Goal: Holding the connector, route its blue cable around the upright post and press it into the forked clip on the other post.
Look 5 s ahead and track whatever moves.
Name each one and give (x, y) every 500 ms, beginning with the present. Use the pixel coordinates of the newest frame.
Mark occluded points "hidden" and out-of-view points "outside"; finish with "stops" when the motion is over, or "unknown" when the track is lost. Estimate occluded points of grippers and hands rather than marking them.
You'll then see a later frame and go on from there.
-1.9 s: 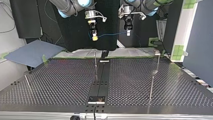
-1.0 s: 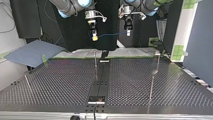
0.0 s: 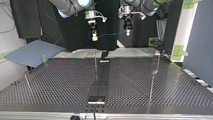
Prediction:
blue cable with connector: (119, 34) (119, 34) (121, 34) (124, 33) (124, 31) (123, 33) (124, 37) (125, 42) (126, 46) (130, 52) (137, 58)
robot's left gripper: (128, 34) (127, 34) (127, 34) (127, 34) (124, 30) (126, 30) (127, 35) (131, 40) (137, 45) (148, 49) (165, 58)
robot's right gripper: (95, 38) (95, 38) (98, 38) (104, 31) (106, 30) (103, 37) (101, 44) (104, 51) (107, 53) (110, 59) (114, 64)

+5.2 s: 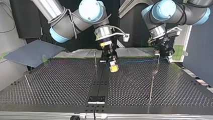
blue cable with connector: (140, 61) (142, 68) (144, 75) (145, 81) (145, 84) (145, 87) (145, 87) (144, 83) (141, 80) (138, 76) (137, 75)
robot's left gripper: (172, 61) (176, 69) (172, 77) (174, 85) (172, 94) (182, 107) (182, 104) (177, 97) (168, 90) (159, 85) (159, 84)
robot's right gripper: (114, 67) (112, 78) (110, 83) (108, 83) (107, 82) (106, 81) (107, 79) (107, 76) (107, 72) (107, 70) (107, 69)

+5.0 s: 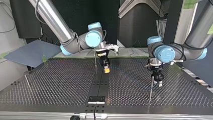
blue cable with connector: (137, 75) (135, 74) (133, 72) (131, 71) (130, 68) (128, 65) (127, 63) stops
robot's right gripper: (107, 69) (104, 64) (96, 60) (88, 55) (83, 49) (83, 40) (82, 30) (82, 30) (82, 33) (84, 30) (83, 33)

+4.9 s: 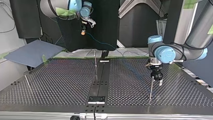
robot's left gripper: (158, 83) (158, 82) (159, 82) (163, 79) (166, 75) (169, 70) (169, 63) (173, 66) (171, 66) (168, 70) (162, 71)
robot's right gripper: (83, 32) (81, 33) (78, 36) (71, 42) (74, 44) (80, 42) stops

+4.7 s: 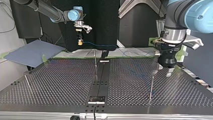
robot's left gripper: (166, 71) (161, 71) (161, 67) (165, 66) (168, 65) (167, 65) (168, 67) (156, 61) (145, 59) (136, 65) (139, 67)

